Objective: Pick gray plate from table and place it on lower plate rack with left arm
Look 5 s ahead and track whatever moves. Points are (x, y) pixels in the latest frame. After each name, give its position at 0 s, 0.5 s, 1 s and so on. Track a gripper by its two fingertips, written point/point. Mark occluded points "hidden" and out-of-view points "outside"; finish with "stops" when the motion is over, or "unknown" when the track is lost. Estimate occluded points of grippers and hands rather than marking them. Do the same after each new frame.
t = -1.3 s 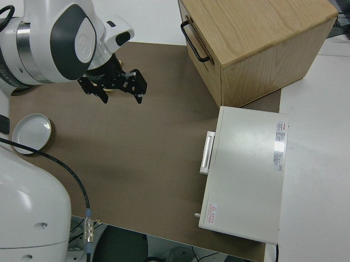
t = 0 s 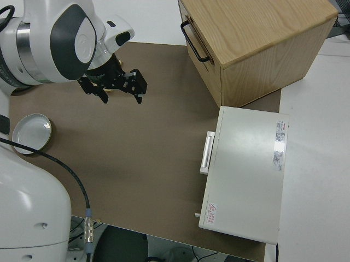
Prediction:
gray plate: (32, 134) (32, 134) (32, 134) (32, 134) (24, 127) (11, 116) (2, 108) hidden hidden hidden hidden
left gripper: outside outside (21, 131)/(3, 136) (19, 134)/(12, 136) outside outside outside outside outside outside outside

